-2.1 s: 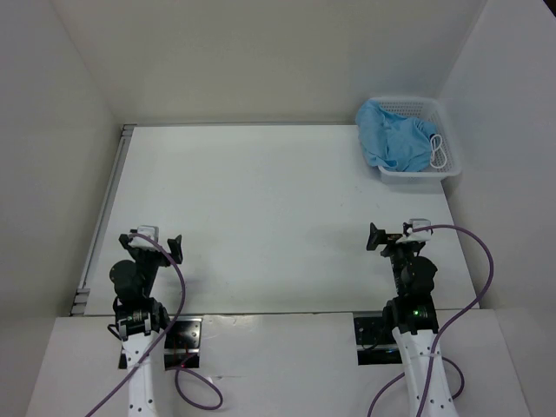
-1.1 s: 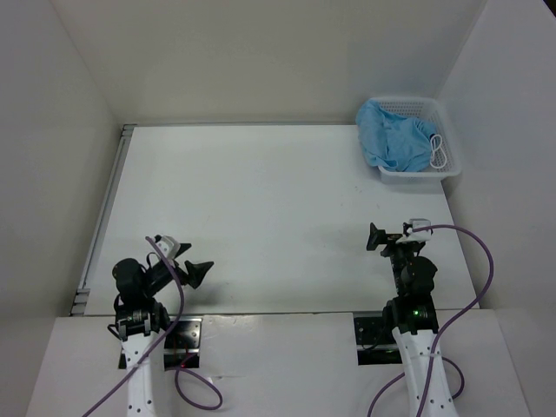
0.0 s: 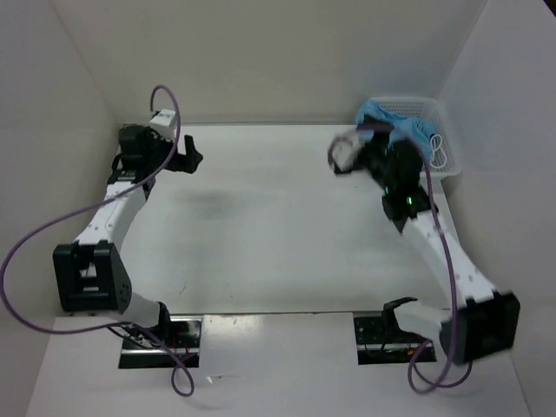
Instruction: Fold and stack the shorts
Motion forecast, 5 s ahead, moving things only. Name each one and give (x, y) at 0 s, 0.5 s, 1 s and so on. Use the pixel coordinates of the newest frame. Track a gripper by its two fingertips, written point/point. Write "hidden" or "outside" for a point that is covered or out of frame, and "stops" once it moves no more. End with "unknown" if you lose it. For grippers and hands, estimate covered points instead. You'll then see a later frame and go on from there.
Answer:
blue shorts: (395, 139) (395, 139) (395, 139) (393, 133) (389, 121) (333, 91) (259, 155) (259, 202) stops
robot's left gripper: (177, 150)/(202, 156) (197, 176)/(218, 179) (204, 184)/(226, 188) (205, 186)/(227, 190) (206, 173)/(228, 177) (175, 143)/(199, 146) (163, 146)/(189, 149) (249, 207)/(268, 222) (271, 233)/(287, 250) (281, 247)/(281, 247) (271, 239)/(286, 257)
robot's right gripper: (350, 145)/(366, 117) (378, 126)/(405, 126) (402, 151)/(427, 157) (411, 160)/(413, 160) (421, 98)/(422, 99) outside (287, 109)/(313, 108) (314, 159)/(332, 155) (310, 171)/(324, 170) (305, 174)/(319, 175) (302, 176)/(316, 178)

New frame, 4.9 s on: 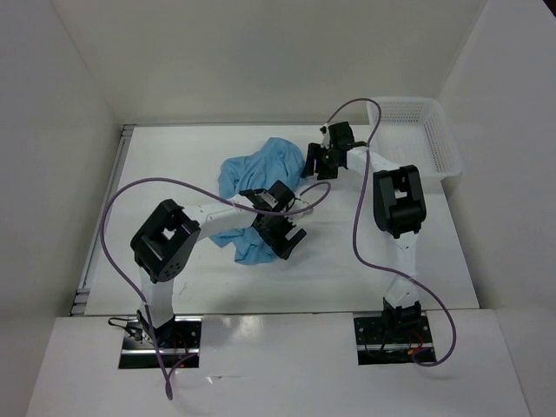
blue shorts: (258, 201) (257, 199) (254, 196) (250, 193) (245, 191) (242, 190) (239, 189) (249, 165) (262, 138) (250, 153) (244, 152)
robot's left gripper: (271, 240)/(287, 257) (270, 245)/(270, 245) (251, 226)/(251, 226) (239, 220)/(239, 220) (208, 226)/(208, 226) (205, 228)/(205, 228) (201, 225)/(201, 225) (162, 109)/(162, 109) (150, 114)/(150, 114) (136, 113)/(136, 113) (124, 72)/(124, 72)
robot's right gripper: (302, 176)/(317, 178) (299, 178)/(313, 179) (288, 177)/(302, 180) (290, 179)/(305, 182) (292, 184)/(308, 183) (289, 190)/(304, 186) (289, 192)/(289, 192) (311, 107)/(311, 107) (326, 100)/(326, 100) (327, 112)/(327, 112) (324, 98)/(324, 98)

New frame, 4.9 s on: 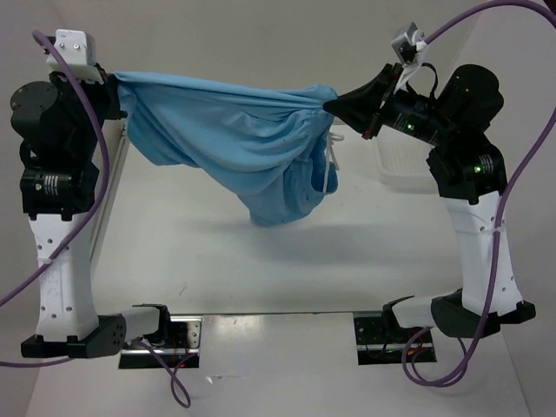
blue shorts: (239, 144) (262, 180) (272, 183) (275, 183) (275, 183) (264, 170) (253, 174) (250, 186) (249, 189) (251, 169) (249, 155)
robot's left gripper: (116, 73)/(116, 73) (190, 120)/(190, 120) (198, 141)/(221, 146) (229, 220)/(249, 231) (246, 230)/(246, 230) (211, 162)/(211, 162) (193, 195)/(193, 195) (174, 233)/(196, 236) (180, 238)/(199, 241) (195, 190)/(195, 190) (169, 153)/(169, 153)
robot's right gripper: (327, 101)/(327, 101) (310, 119)/(311, 119) (314, 132)/(333, 133) (325, 160)/(346, 158) (330, 175)/(332, 175) (322, 186)/(322, 186) (318, 186)/(318, 186) (320, 191)/(320, 191) (320, 191)/(320, 191) (312, 158)/(312, 158) (319, 149)/(319, 149)

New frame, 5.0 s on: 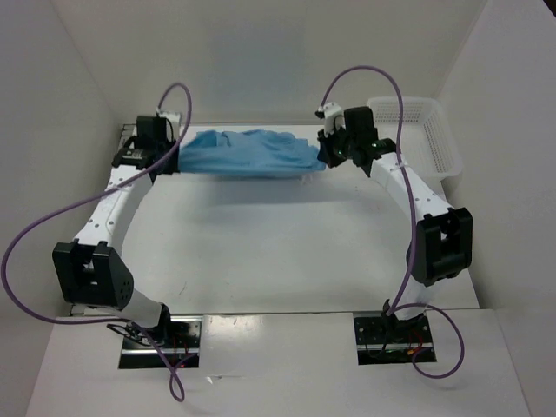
blue shorts: (249, 154) (253, 211) stops
robot's left gripper: (171, 166)/(171, 166) (167, 258)/(187, 262) (180, 207)/(199, 211) (194, 210)/(197, 210) (184, 195)/(190, 196) (181, 201)/(194, 203) (191, 222)/(203, 223) (195, 210)/(203, 212) (195, 208)/(196, 208) (176, 193)/(186, 194) (169, 219)/(187, 222)
robot's right gripper: (319, 157)/(319, 157) (326, 225)/(326, 225) (328, 228)/(328, 228) (328, 229)/(328, 229) (331, 239)/(331, 239) (332, 243)/(332, 243) (332, 243)/(332, 243) (333, 244)/(333, 244) (333, 244)/(333, 244) (336, 249)/(337, 246) (323, 232)/(337, 215)

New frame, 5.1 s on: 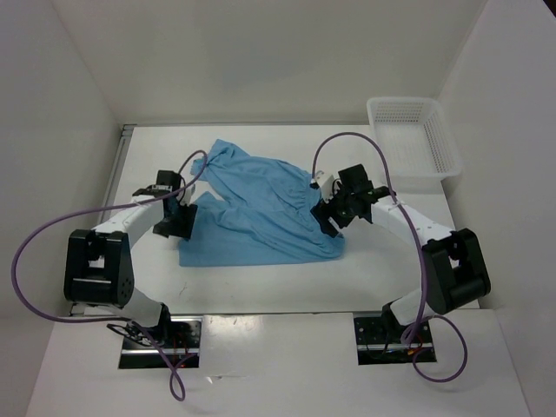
blue shorts: (254, 213) (262, 215) (264, 220) (259, 226) (259, 227) (259, 228) (258, 230) (257, 237) stops
robot's left gripper: (169, 235)/(188, 238) (189, 252)/(195, 253) (190, 266)/(190, 266) (182, 272)/(182, 272) (175, 245)/(184, 248) (181, 242)/(191, 246) (171, 255)/(178, 257) (171, 234)/(195, 241) (198, 168)/(216, 171) (209, 187)/(212, 188) (202, 201)/(202, 201)
robot's right gripper: (323, 231)/(337, 214) (340, 242)/(342, 239) (345, 247)/(345, 247) (352, 265)/(353, 250) (347, 236)/(354, 209) (315, 247)/(315, 243) (324, 275)/(324, 275) (302, 257)/(299, 232) (313, 186)/(331, 174) (320, 188)/(338, 181) (317, 203)/(335, 196)

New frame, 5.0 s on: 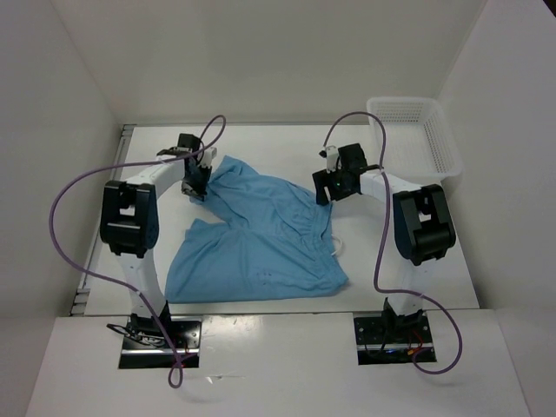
robot's left gripper: (204, 199)/(204, 199) (189, 229)/(197, 230) (208, 153)/(220, 155) (214, 174)/(226, 176) (219, 176)/(219, 176) (217, 165)/(217, 165) (200, 135)/(200, 135) (186, 209)/(186, 209) (186, 237)/(192, 237) (188, 238)/(190, 238) (181, 206)/(181, 206)
robot's right gripper: (317, 202)/(335, 195) (312, 212)/(329, 202) (316, 211)/(330, 200) (318, 211)/(331, 199) (321, 211)/(331, 198) (326, 204)/(326, 204) (328, 182)/(328, 182) (335, 188)/(335, 188) (325, 210)/(325, 210) stops

